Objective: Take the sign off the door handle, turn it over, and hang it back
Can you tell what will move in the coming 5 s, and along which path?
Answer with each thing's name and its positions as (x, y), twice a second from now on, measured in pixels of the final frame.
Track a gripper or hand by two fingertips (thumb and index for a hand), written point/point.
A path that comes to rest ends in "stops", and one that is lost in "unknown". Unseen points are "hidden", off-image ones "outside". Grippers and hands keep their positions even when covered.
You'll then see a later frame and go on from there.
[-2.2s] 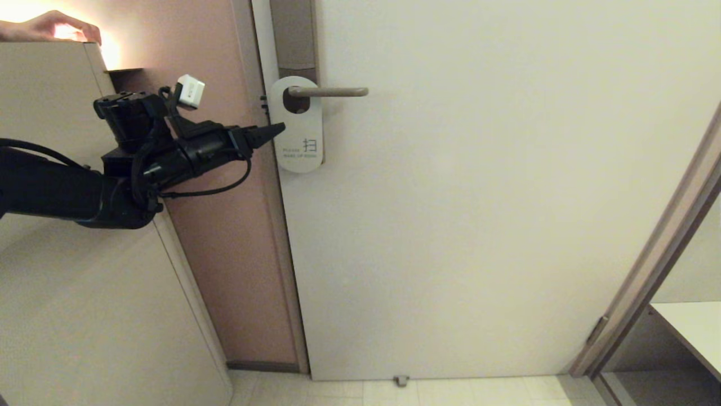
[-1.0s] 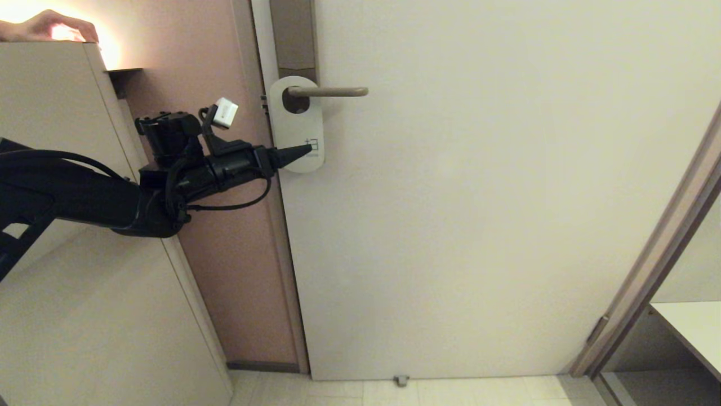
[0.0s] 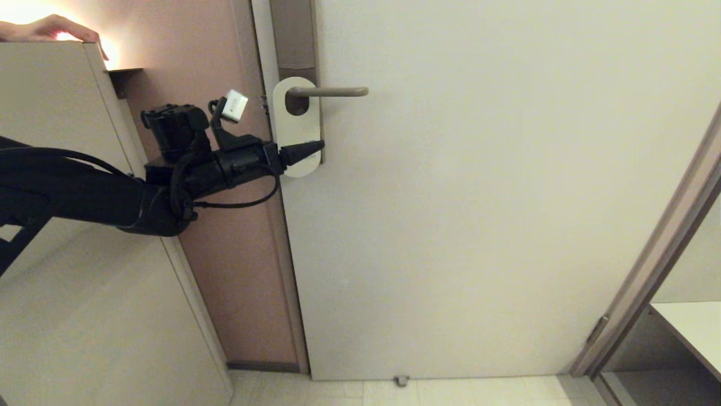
white door hanger sign: (297, 126) (297, 127) (297, 127) (299, 128) (297, 121) (301, 120) (311, 127) (321, 128) (331, 126) (341, 124) (345, 126)
human hand: (71, 42)/(107, 59) (72, 42)/(109, 59) (72, 42)/(108, 59) (71, 42)/(101, 48) (70, 42)/(97, 42) (70, 42)/(99, 46) (71, 42)/(102, 53) (71, 42)/(105, 56) (72, 42)/(108, 57) stops
robot's left gripper: (298, 150)/(322, 151) (299, 156)/(324, 157) (301, 153)/(326, 154) (309, 154)/(318, 154) (311, 147)/(312, 147) (313, 137)/(314, 137) (325, 152)/(326, 152) (335, 155)/(336, 155) (349, 150)/(350, 150) (352, 149)/(353, 149) (358, 153)/(359, 153)

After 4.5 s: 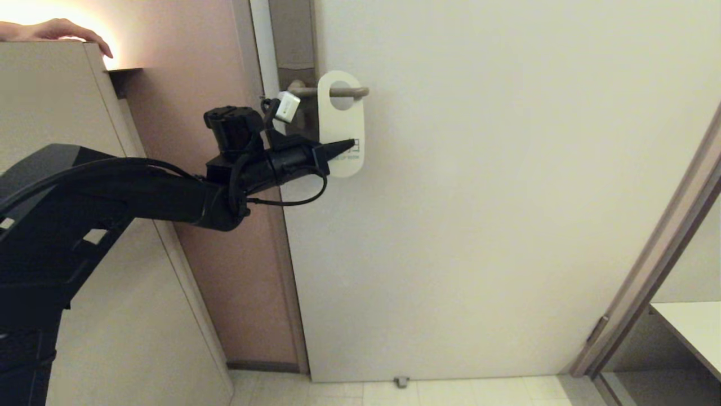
white door hanger sign: (341, 124) (345, 126) (349, 125) (354, 122) (358, 123) (358, 124) (353, 124) (356, 120) (364, 118) (373, 114) (376, 102)
robot's left gripper: (353, 149)/(353, 149) (359, 153)/(360, 153) (363, 151)/(364, 151) (372, 150)/(373, 150) (382, 152)/(382, 152) (379, 154)/(380, 154) (368, 154)/(369, 154) (374, 147)/(375, 147) (380, 147)/(381, 147) (386, 145)/(387, 145) (395, 140)/(396, 140)

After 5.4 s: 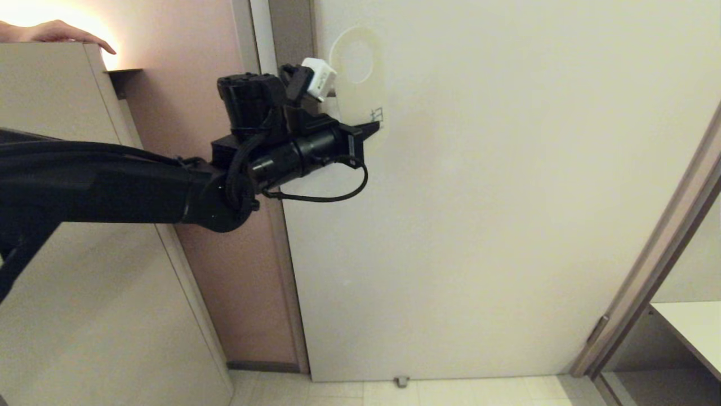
white door hanger sign: (358, 90) (272, 94) (186, 97) (153, 102) (225, 112) (297, 121) (384, 155) (425, 186) (435, 201) stops
robot's left gripper: (374, 133)/(376, 133) (316, 121)/(317, 121) (214, 144)/(215, 145) (214, 162)/(216, 163) (280, 190)/(282, 191) (330, 173)/(331, 174) (405, 197)/(406, 197) (440, 231)/(440, 232) (445, 241)/(446, 242) stops

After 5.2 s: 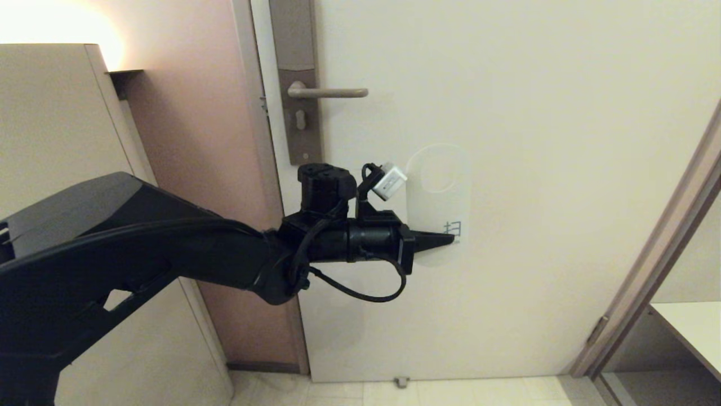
white door hanger sign: (438, 205) (443, 206) (450, 208) (458, 212) (469, 211) (484, 218) (489, 220) (490, 221) (495, 208) (501, 214) (507, 221)
robot's left gripper: (447, 243)/(448, 244) (453, 247)/(454, 248) (459, 250)/(460, 251) (468, 255)/(468, 256) (479, 254)/(480, 255) (495, 264)/(496, 265) (499, 266)/(500, 268) (499, 268)/(500, 269) (512, 255)/(513, 256) (516, 257)/(517, 258) (525, 272)/(526, 273)
robot's right gripper: outside (671, 243)/(673, 243) (607, 195)/(608, 194) (576, 202)/(576, 201) (546, 214)/(546, 213) (535, 216)/(536, 216) (533, 224)/(542, 213) (527, 241)/(543, 218) (528, 263)/(546, 234) (528, 269)/(545, 236) (530, 261)/(548, 227)

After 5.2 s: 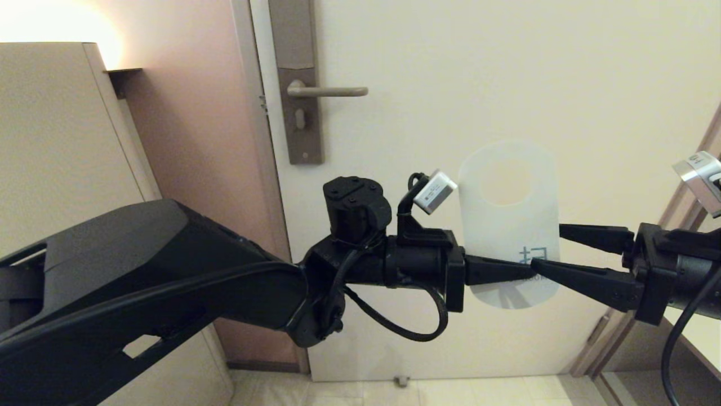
white door hanger sign: (509, 223) (512, 233) (516, 236) (520, 238) (524, 240) (529, 241) (536, 240) (540, 242) (540, 244) stops
robot's left gripper: (526, 276)/(527, 277) (527, 284)/(528, 286) (532, 287)/(533, 288) (536, 293)/(537, 295) (538, 289)/(539, 291) (542, 289)/(543, 291) (551, 289)/(552, 290) stops
robot's right gripper: (532, 260)/(550, 226) (534, 262)/(551, 226) (534, 263)/(549, 226) (535, 263)/(550, 226) (533, 268)/(546, 228) (533, 270)/(544, 227) (536, 270)/(547, 226) (538, 271)/(549, 227) (539, 266)/(547, 235) (543, 250)/(544, 249) (544, 250)/(544, 249)

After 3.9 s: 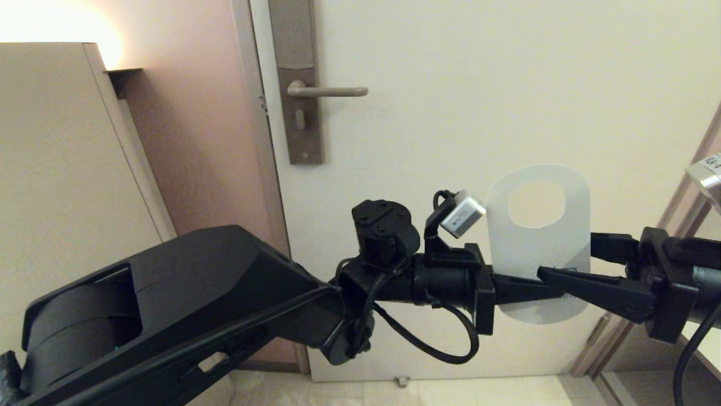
white door hanger sign: (540, 244) (540, 246) (540, 248) (541, 250) (542, 252) (546, 249) (558, 242) (571, 238) (582, 236) (595, 234) (611, 234)
robot's left gripper: (553, 293)/(554, 294) (553, 293)/(554, 295) (553, 293)/(554, 295) (544, 281)/(564, 307) (533, 278)/(565, 323) (502, 267)/(534, 314) (477, 242)/(513, 287) (437, 225)/(469, 265) (430, 224)/(432, 226) (355, 180)/(355, 181) (253, 177)/(254, 178)
robot's right gripper: (539, 268)/(547, 233) (543, 250)/(544, 249) (544, 250)/(544, 249) (545, 253)/(545, 252) (546, 255)/(546, 254) (549, 253)/(549, 252) (560, 245)/(560, 244) (573, 240)/(573, 239) (581, 239)/(581, 238) (599, 233)/(599, 232) (613, 236)/(613, 236)

